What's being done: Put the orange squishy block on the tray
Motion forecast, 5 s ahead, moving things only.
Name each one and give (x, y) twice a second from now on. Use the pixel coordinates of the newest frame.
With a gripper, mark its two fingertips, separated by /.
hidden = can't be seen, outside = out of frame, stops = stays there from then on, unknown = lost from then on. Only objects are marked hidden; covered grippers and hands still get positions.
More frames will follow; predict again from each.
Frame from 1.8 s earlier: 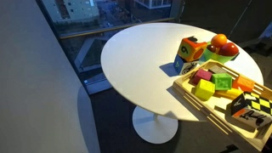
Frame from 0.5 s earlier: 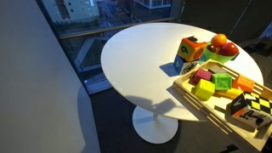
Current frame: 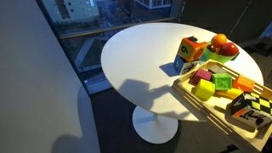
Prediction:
gripper: outside outside (226, 7)/(208, 12) (206, 20)/(191, 25) (200, 30)/(187, 36) (200, 35)/(187, 41) (199, 40)/(188, 46) (198, 38)/(194, 40) (209, 30)/(209, 30) (221, 23)/(215, 27) (226, 20)/(212, 27)

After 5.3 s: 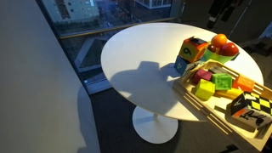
orange squishy block: (194, 50) (194, 50) (194, 50) (194, 50) (193, 50) (194, 49) (201, 46) (218, 50) (234, 57) (243, 63) (245, 67)
gripper: (224, 21)/(210, 28) (218, 27)/(205, 34) (209, 34)/(197, 41) (203, 40)/(193, 46) (202, 44)/(192, 51) (200, 45)/(194, 49) (207, 43)/(202, 46) (225, 46)/(219, 50) (242, 54)/(237, 59) (250, 59)/(245, 65) (256, 57)/(246, 66)

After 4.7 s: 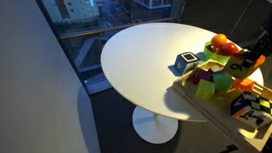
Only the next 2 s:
orange squishy block: (244, 64) (247, 69) (245, 68) stops
gripper: (252, 60)/(245, 66) (260, 53)/(249, 65) (270, 48)/(259, 61) outside outside

